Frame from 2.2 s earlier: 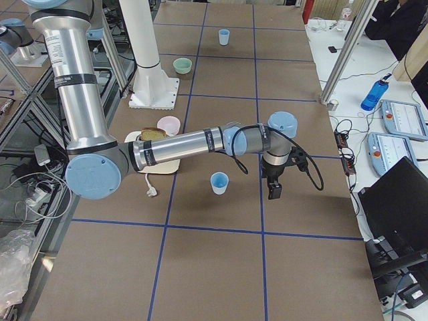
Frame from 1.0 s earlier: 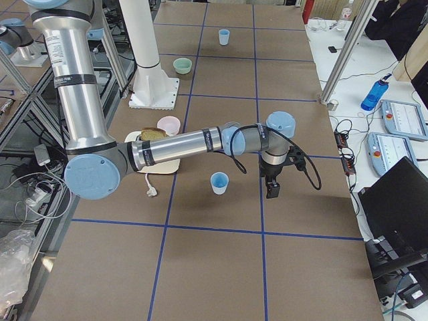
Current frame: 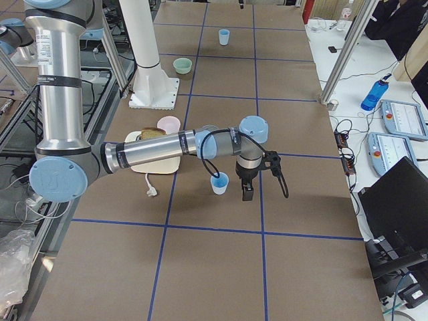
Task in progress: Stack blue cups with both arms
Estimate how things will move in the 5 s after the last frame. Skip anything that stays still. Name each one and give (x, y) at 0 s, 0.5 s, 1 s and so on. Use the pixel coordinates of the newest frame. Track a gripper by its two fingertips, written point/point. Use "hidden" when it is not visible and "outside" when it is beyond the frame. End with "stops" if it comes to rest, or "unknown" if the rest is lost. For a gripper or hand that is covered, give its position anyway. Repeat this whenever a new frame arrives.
robot's left gripper: (242, 3)/(242, 8) (240, 11)/(239, 16) (235, 16)/(235, 21) (232, 21)/(231, 27) (229, 24)/(228, 30) (226, 27)/(225, 33) (225, 27)/(224, 32) (224, 28)/(224, 33) (224, 31)/(224, 32) stops
robot's right gripper: (242, 179)/(246, 199) (235, 178)/(238, 199) (228, 177)/(230, 197) (227, 179)/(230, 198) stops

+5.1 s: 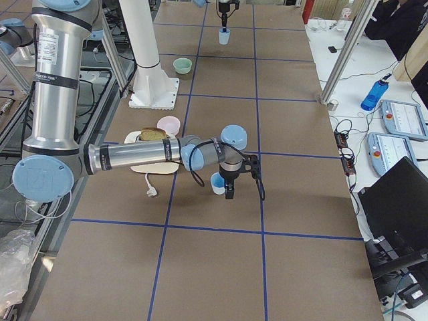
light blue cup: (219, 183) (219, 183) (219, 183) (219, 183) (219, 183) (219, 183) (219, 183) (223, 180) (230, 171) (245, 146) (253, 128)
light blue cup: (224, 36) (228, 37) (230, 37) (231, 37) (232, 37) (232, 37) (233, 37) (235, 39) (235, 46) (230, 66) (229, 80)
robot's left gripper: (224, 31)/(224, 31) (228, 31)/(228, 31) (231, 31)/(231, 32) (232, 31)/(232, 32) (232, 32)/(232, 32) (232, 32)/(232, 32) (233, 32)/(233, 32) (235, 32)/(235, 32) (236, 39)/(236, 39) (230, 59)/(230, 60) (228, 74)/(228, 74)
robot's right gripper: (227, 179)/(228, 198) (229, 176)/(230, 194) (230, 178)/(231, 197) (226, 180)/(227, 199) (224, 180)/(225, 199) (223, 181)/(224, 199) (222, 183)/(223, 197) (224, 188)/(224, 189) (230, 180)/(230, 180) (246, 153)/(246, 153) (254, 131)/(254, 132)

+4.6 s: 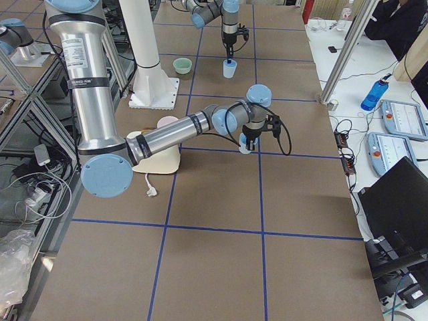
light blue cup: (247, 143) (254, 126) (255, 122) (256, 119) (256, 118) (257, 118) (257, 118) (254, 109) (251, 99) (245, 91) (240, 83)
light blue cup: (229, 68) (229, 82) (229, 86) (229, 89) stops
robot's left gripper: (229, 62)/(229, 62) (228, 75)/(228, 76) (230, 81)/(230, 81) (230, 82)/(230, 82) (230, 85)/(230, 85) (230, 85)/(230, 85) (229, 80)/(230, 86) (233, 63)/(234, 70) (243, 38)/(242, 45) (251, 19)/(248, 26) (252, 12)/(247, 19)
robot's right gripper: (247, 149)/(247, 150) (255, 129)/(255, 130) (256, 123)/(256, 123) (257, 121)/(257, 122) (257, 122)/(257, 123) (257, 122)/(257, 122) (257, 121)/(257, 121) (256, 116)/(256, 116) (250, 102)/(250, 102) (243, 93)/(243, 93) (239, 83)/(239, 83)

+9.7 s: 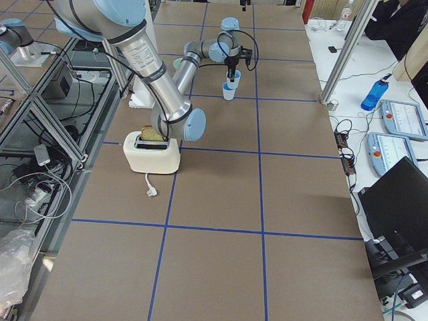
light blue cup: (233, 80) (232, 80) (230, 81) (230, 81) (229, 83) (229, 85) (229, 88) stops
robot's left gripper: (248, 5)/(244, 11) (248, 5)/(244, 11) (248, 5)/(244, 11) (248, 5)/(244, 11) (248, 5)/(244, 11) (248, 5)/(244, 11) (248, 5)/(244, 11) (248, 4)/(244, 10) outside/(246, 4) outside outside
robot's right gripper: (232, 81)/(232, 81) (232, 82)/(231, 83) (230, 82)/(229, 83) (228, 82)/(228, 82) (228, 83)/(228, 83) (229, 81)/(229, 83) (235, 76)/(234, 86) (255, 86)/(256, 99) (270, 110)/(274, 124) (272, 140)/(278, 157) (272, 166)/(279, 185)

